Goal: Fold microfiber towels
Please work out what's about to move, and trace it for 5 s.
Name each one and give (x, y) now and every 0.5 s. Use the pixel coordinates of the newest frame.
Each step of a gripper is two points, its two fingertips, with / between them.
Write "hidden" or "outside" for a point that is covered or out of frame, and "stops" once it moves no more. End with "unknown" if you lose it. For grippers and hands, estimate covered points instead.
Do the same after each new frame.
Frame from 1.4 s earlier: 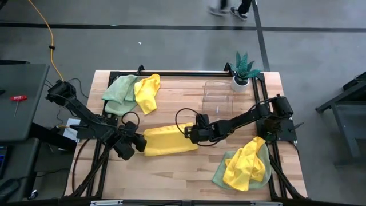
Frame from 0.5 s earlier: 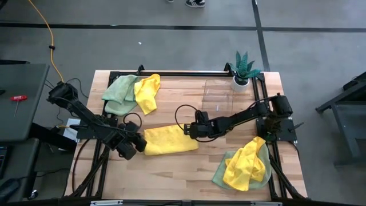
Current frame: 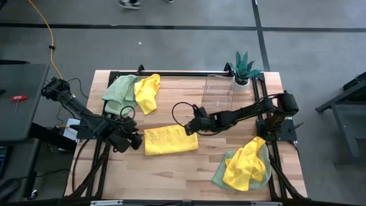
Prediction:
folded yellow towel: (170, 140) (170, 139) (169, 139) (169, 139) (168, 140) (167, 141) (168, 142) (168, 142) (168, 146) (167, 150) (166, 156)
robot's left gripper: (139, 130)/(143, 135) (141, 132)/(145, 138) (146, 142)/(147, 149) (150, 149)/(150, 157) (149, 152)/(149, 160) (146, 153)/(145, 161) (146, 153)/(145, 161) (145, 154)/(144, 162) (143, 161)/(143, 161) (140, 163)/(140, 163) (138, 167)/(138, 167)
robot's right gripper: (188, 125)/(194, 122) (188, 133)/(194, 128) (191, 145)/(193, 138) (193, 148)/(192, 139) (193, 147)/(192, 138) (194, 154)/(191, 146) (194, 155)/(192, 147) (195, 155)/(194, 151) (194, 155)/(194, 154) (194, 160)/(194, 160) (193, 164)/(193, 164)

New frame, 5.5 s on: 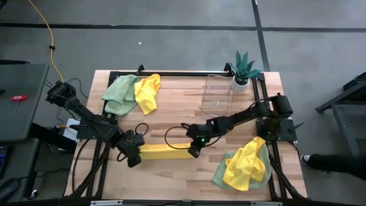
robot's left gripper: (140, 153)/(140, 153) (141, 149)/(141, 149) (139, 146)/(140, 149) (138, 134)/(141, 141) (143, 139)/(145, 144) (137, 147)/(140, 148) (134, 150)/(135, 150) stops
robot's right gripper: (190, 150)/(190, 150) (190, 148)/(190, 148) (189, 147)/(191, 144) (187, 141)/(190, 136) (195, 151)/(198, 146) (194, 151)/(199, 148) (194, 150)/(199, 147) (194, 150)/(200, 147) (194, 149)/(200, 148) (194, 150)/(200, 148) (189, 148)/(195, 147)

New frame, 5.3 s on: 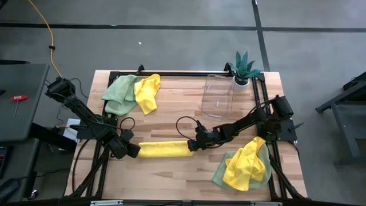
folded yellow towel: (166, 149) (166, 149) (172, 148) (191, 144) (194, 142) (194, 143) (195, 145) stops
robot's left gripper: (134, 151)/(134, 151) (137, 149)/(137, 149) (140, 147)/(140, 147) (152, 141)/(152, 141) (164, 146)/(164, 146) (165, 150)/(165, 150) (166, 144)/(166, 144) (165, 149)/(165, 149) (167, 144)/(167, 144) (167, 143)/(167, 143) (173, 148)/(173, 148)
robot's right gripper: (188, 147)/(194, 146) (187, 147)/(192, 147) (194, 146)/(194, 146) (217, 136)/(217, 136) (210, 135)/(210, 135) (209, 136)/(209, 136) (211, 143)/(211, 143) stops

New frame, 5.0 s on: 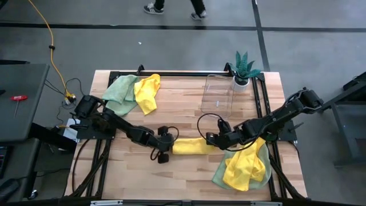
folded yellow towel: (194, 146) (189, 146) (186, 146) (186, 146) (187, 146) (188, 146) (188, 145) (188, 144) (186, 143) (183, 141) (182, 141)
robot's left gripper: (173, 148)/(173, 148) (174, 147)/(174, 147) (174, 147)/(174, 147) (174, 147)/(174, 147) (174, 147)/(174, 147) (171, 144)/(171, 144) (183, 148)/(183, 148) (180, 146)/(180, 146) (174, 136)/(174, 136) (159, 127)/(159, 127) (156, 131)/(156, 131)
robot's right gripper: (209, 143)/(209, 143) (195, 145)/(195, 145) (184, 144)/(184, 144) (182, 144)/(182, 145) (177, 145)/(181, 145) (192, 146)/(196, 142) (196, 147)/(196, 146) (197, 147)/(197, 147) (199, 148)/(199, 148) (193, 145)/(195, 144) (185, 137)/(188, 133)

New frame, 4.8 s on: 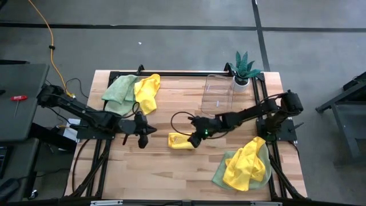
folded yellow towel: (182, 141) (182, 141) (185, 149) (187, 149) (186, 149) (187, 150) (194, 140) (206, 115) (219, 91) (207, 94) (184, 126)
robot's left gripper: (157, 131)/(157, 131) (156, 131)/(156, 131) (156, 133)/(156, 133) (156, 134)/(156, 134) (156, 135)/(156, 135) (156, 135)/(156, 135) (155, 132)/(155, 132) (154, 125)/(154, 125) (154, 124)/(154, 124) (154, 124)/(154, 124) (153, 128)/(153, 128)
robot's right gripper: (187, 140)/(191, 136) (186, 135)/(190, 132) (191, 157)/(196, 154) (191, 149)/(196, 147) (188, 151)/(193, 149) (189, 151)/(192, 150) (194, 146)/(194, 146) (208, 108)/(208, 108) (223, 87)/(223, 87) (209, 89)/(209, 89) (186, 125)/(186, 125)

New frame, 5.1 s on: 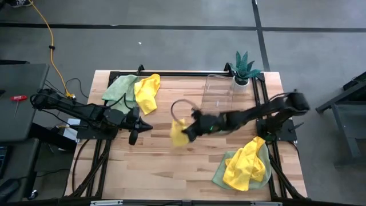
folded yellow towel: (180, 133) (177, 146) (177, 147) (177, 147) (178, 148) (178, 148) (179, 149) (180, 145) (171, 115) (169, 124) (169, 140)
robot's left gripper: (153, 129)/(153, 129) (152, 131)/(152, 131) (152, 131)/(152, 131) (154, 128)/(154, 129) (165, 136)/(167, 143) (169, 139)/(173, 142) (171, 142)/(173, 144) (174, 140)/(174, 140) (168, 110)/(168, 110) (167, 130)/(167, 130) (161, 162)/(161, 162)
robot's right gripper: (181, 132)/(181, 132) (181, 149)/(181, 149) (179, 148)/(181, 147) (189, 142)/(194, 137) (199, 143)/(203, 136) (200, 143)/(204, 136) (200, 143)/(204, 136) (197, 142)/(201, 135) (193, 130)/(197, 123) (192, 122)/(197, 115) (192, 122)/(196, 115)

